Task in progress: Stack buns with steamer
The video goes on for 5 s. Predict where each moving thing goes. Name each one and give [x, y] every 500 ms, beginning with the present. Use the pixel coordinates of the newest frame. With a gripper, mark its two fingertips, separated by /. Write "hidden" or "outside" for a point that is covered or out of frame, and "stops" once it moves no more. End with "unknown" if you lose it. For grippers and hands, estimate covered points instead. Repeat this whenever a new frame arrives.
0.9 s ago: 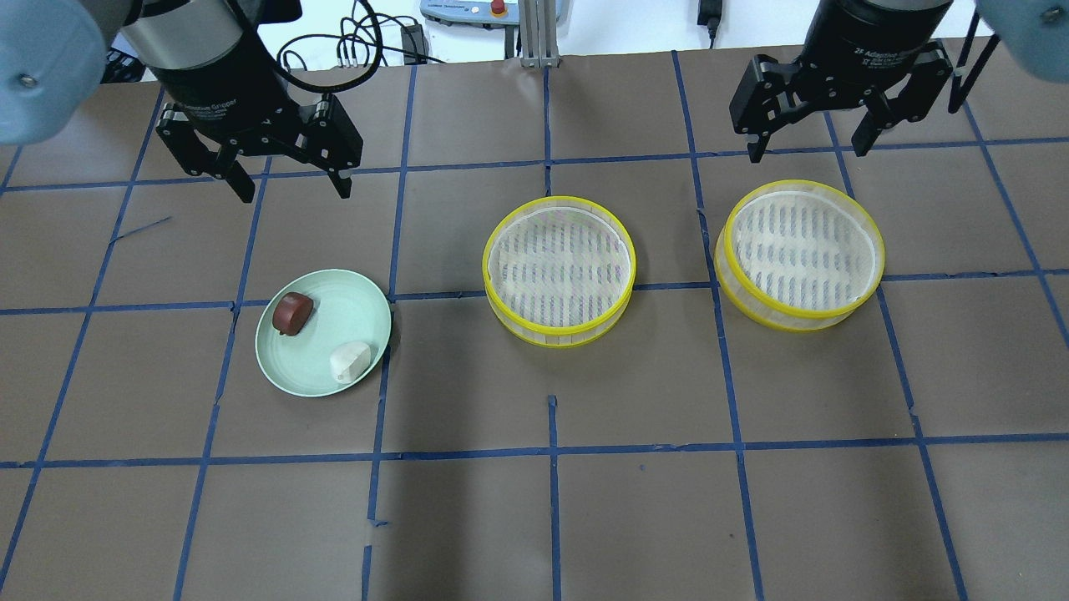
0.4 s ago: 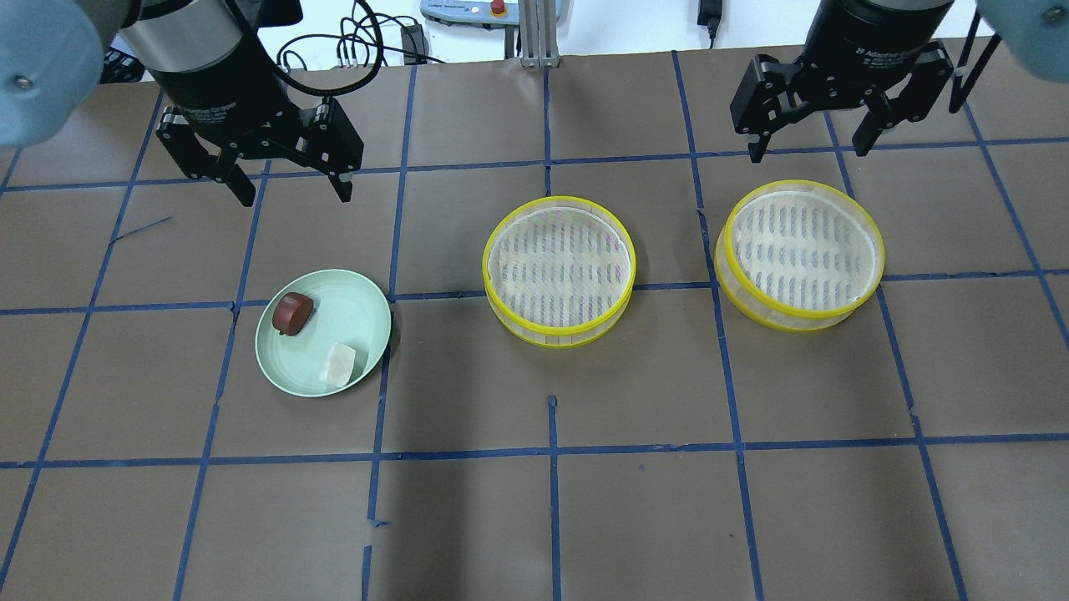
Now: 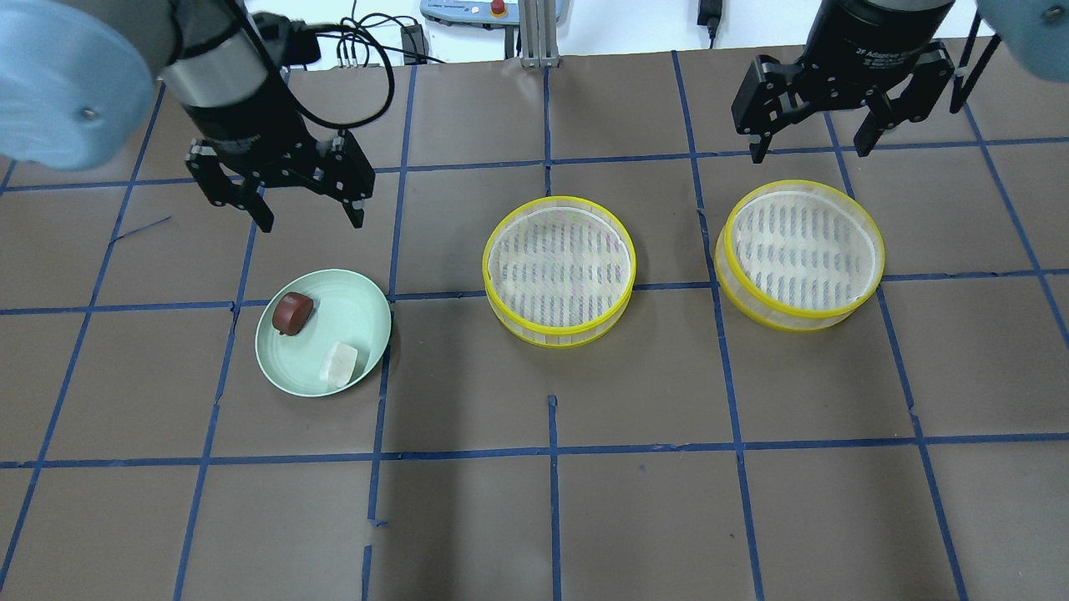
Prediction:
white bun: [339, 362] [339, 362] [339, 362] [348, 362] [368, 339] [436, 316] [505, 292] [522, 287] stops
yellow steamer tray: [800, 255] [800, 255] [800, 255] [800, 255] [800, 255] [799, 255] [799, 255] [779, 231] [752, 197] [711, 180] [573, 203]
robot's left gripper: [282, 232]/[362, 228] [322, 308]/[385, 313] [325, 347]/[383, 354] [346, 356]/[367, 358] [367, 333]/[369, 333] [468, 283]/[469, 282] [533, 246]/[543, 228] [476, 263]/[515, 215] [333, 263]/[393, 254] [280, 287]/[335, 302] [278, 302]/[322, 322]
robot's right gripper: [760, 155]/[855, 150] [826, 146]/[921, 139] [924, 162]/[1011, 155] [902, 201]/[974, 196] [863, 229]/[925, 225] [847, 247]/[905, 244] [858, 254]/[883, 253] [876, 237]/[881, 237] [856, 185]/[862, 185] [727, 179]/[732, 180] [646, 216]/[652, 217]

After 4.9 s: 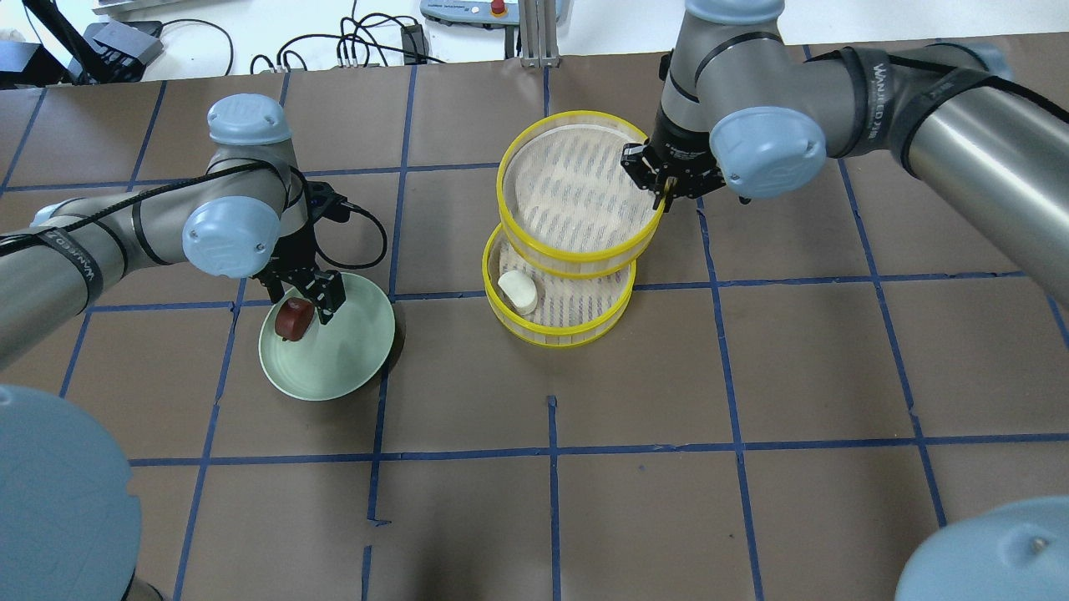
brown bun: [294, 319] [294, 319] [296, 322] [372, 305] [440, 255] [503, 213] [528, 238] [549, 243] [592, 244] stops
yellow steamer tray: [580, 194] [558, 227] [555, 235] [560, 243] stops
robot's left gripper: [282, 300]/[330, 319] [279, 308]/[314, 325] [293, 314]/[299, 317] [354, 305]/[359, 305] [447, 249]/[450, 245] [494, 210]/[496, 204] [526, 241]/[539, 207] [514, 236]/[539, 173] [497, 229]/[526, 168] [398, 221]/[456, 186] [291, 205]/[371, 199]
robot's right gripper: [660, 204]/[665, 205] [631, 239]/[636, 240] [631, 245]/[637, 246] [638, 250]/[643, 251] [635, 257]/[642, 258] [627, 251]/[654, 256] [676, 194]/[749, 202] [750, 166]/[840, 170] [768, 163]/[868, 164] [756, 169]/[854, 168] [754, 158]/[852, 157]

